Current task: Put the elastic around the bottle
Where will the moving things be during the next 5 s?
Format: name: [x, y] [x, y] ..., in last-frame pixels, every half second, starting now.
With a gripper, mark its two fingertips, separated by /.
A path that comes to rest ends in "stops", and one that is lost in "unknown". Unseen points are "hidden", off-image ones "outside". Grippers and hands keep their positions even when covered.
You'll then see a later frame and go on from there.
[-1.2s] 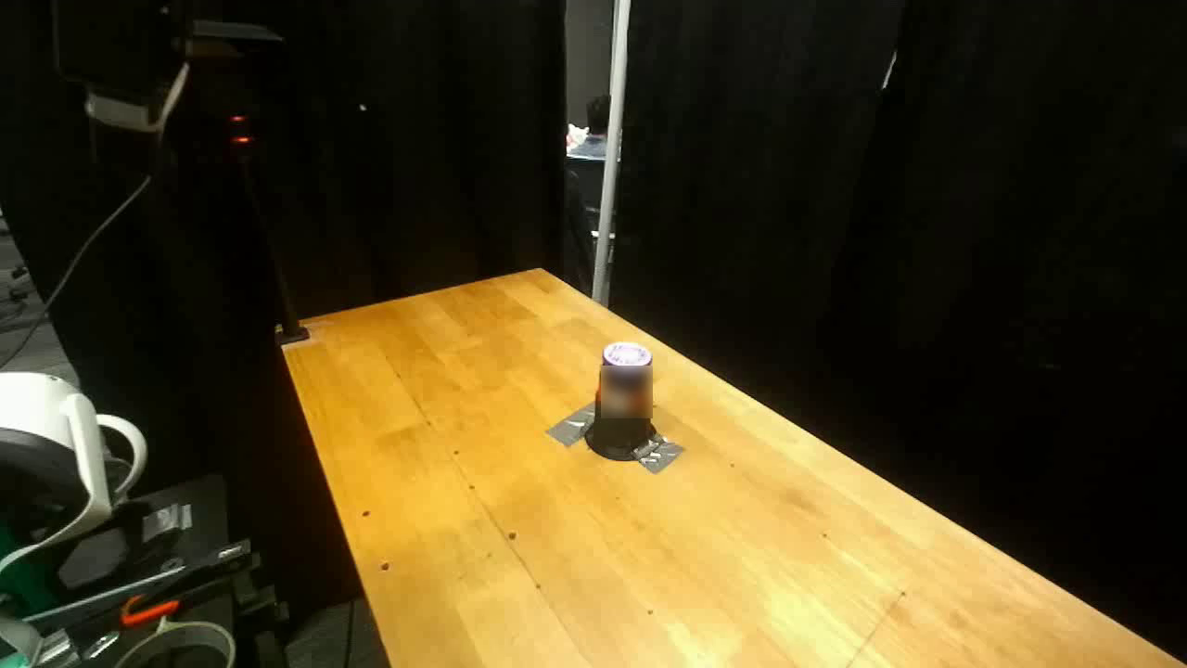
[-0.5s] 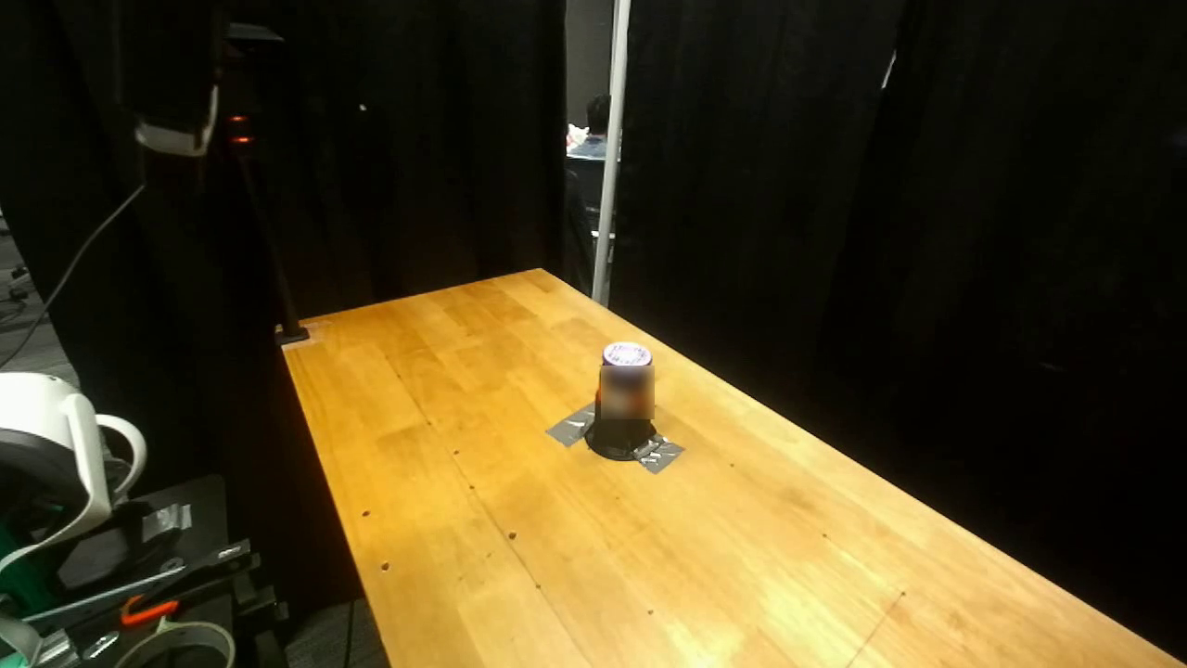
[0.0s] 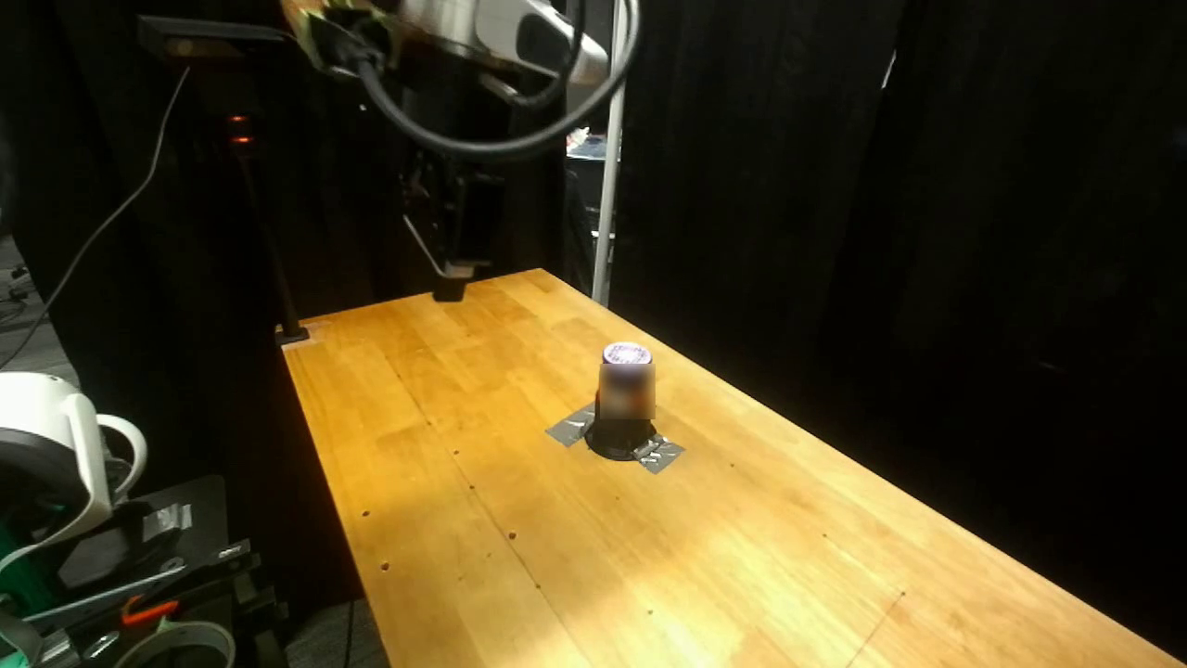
white elastic band: [438, 247] [531, 285] [609, 317] [634, 329] [634, 341] [628, 352] [622, 364] [602, 366] [598, 374] [602, 387] [568, 395]
gripper: [448, 299]/[418, 247] [561, 339]/[521, 294] [633, 357]/[589, 317] [654, 360]/[610, 324] [654, 376]/[611, 342] [659, 388]/[616, 355] [638, 400]/[596, 367] [613, 407]/[570, 372] [600, 409]/[573, 386] [597, 402]/[594, 400] [567, 419]/[563, 416]

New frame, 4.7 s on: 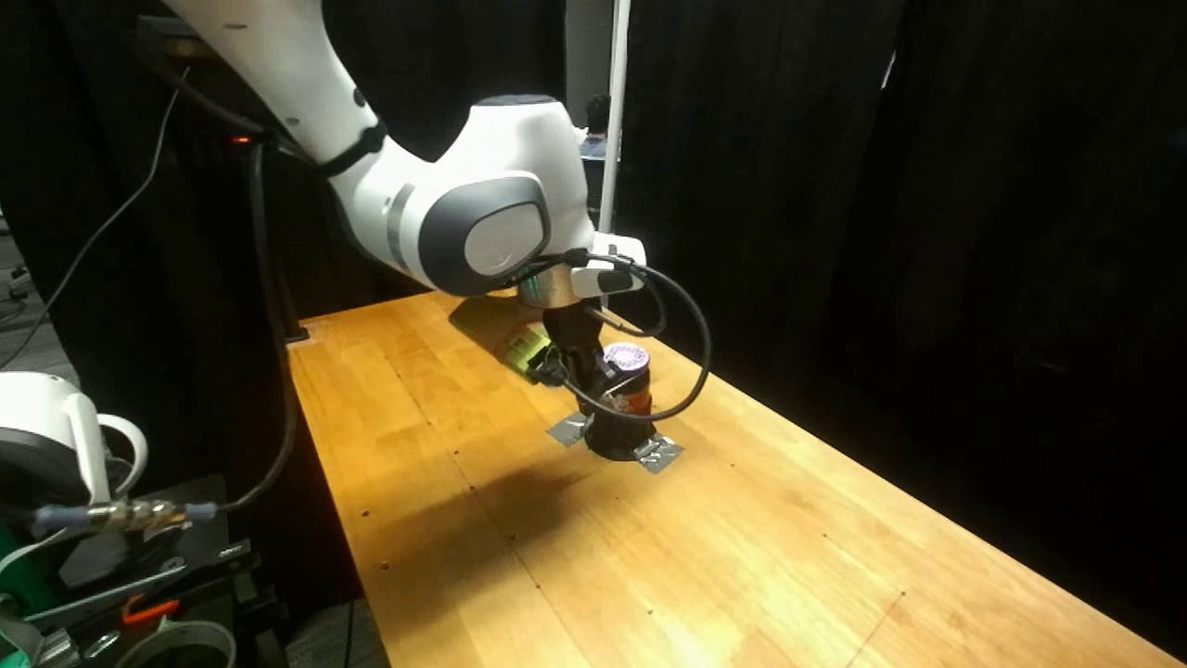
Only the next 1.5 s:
white elastic band: [597, 392] [556, 396] [551, 386] [538, 383]
gripper: [591, 409]/[588, 407] [559, 416]/[557, 414] [568, 390]/[566, 388] [559, 382]/[558, 380]

